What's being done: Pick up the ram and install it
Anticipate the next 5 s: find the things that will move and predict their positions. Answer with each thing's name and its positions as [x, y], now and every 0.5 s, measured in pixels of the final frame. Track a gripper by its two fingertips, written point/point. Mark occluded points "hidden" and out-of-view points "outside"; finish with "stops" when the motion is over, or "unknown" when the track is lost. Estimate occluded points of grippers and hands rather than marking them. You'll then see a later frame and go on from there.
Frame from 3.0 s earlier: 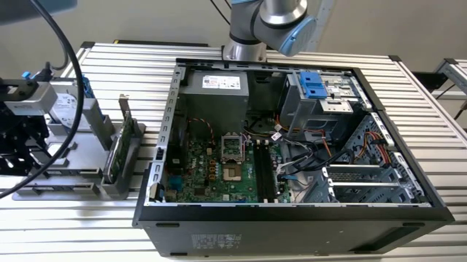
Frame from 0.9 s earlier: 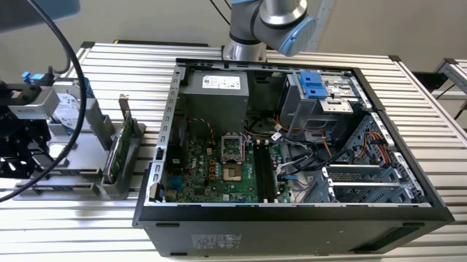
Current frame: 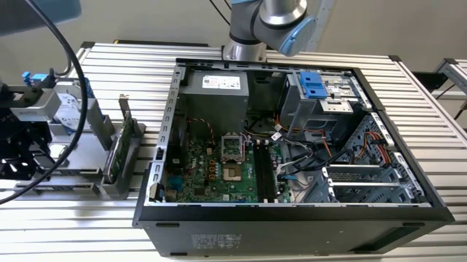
gripper: [33, 192]/[53, 151] [33, 193]/[54, 151] [34, 193]/[54, 152] [34, 194]/[54, 153] [35, 195]/[55, 154] [35, 195]/[55, 155] [36, 196]/[56, 156] [37, 198]/[57, 157] stops

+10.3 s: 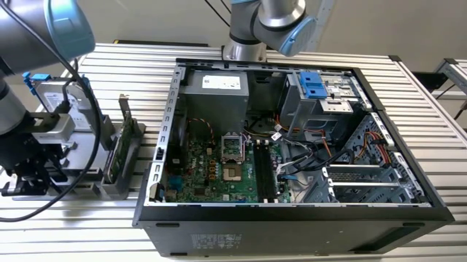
gripper: [46, 206]/[64, 166] [46, 206]/[64, 166] [46, 207]/[64, 167] [46, 207]/[64, 167] [59, 189]/[59, 189] [59, 189]/[59, 189] [59, 189]/[59, 189] [59, 189]/[59, 189] stops

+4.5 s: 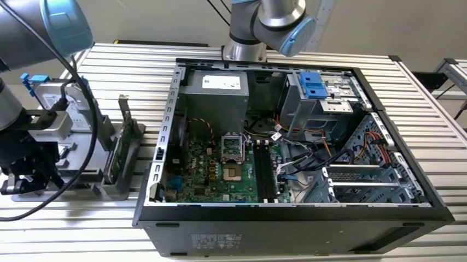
RAM stick: [53, 186] [52, 185] [52, 184] [51, 183] [51, 183] [50, 182] [50, 181] [49, 180] stops

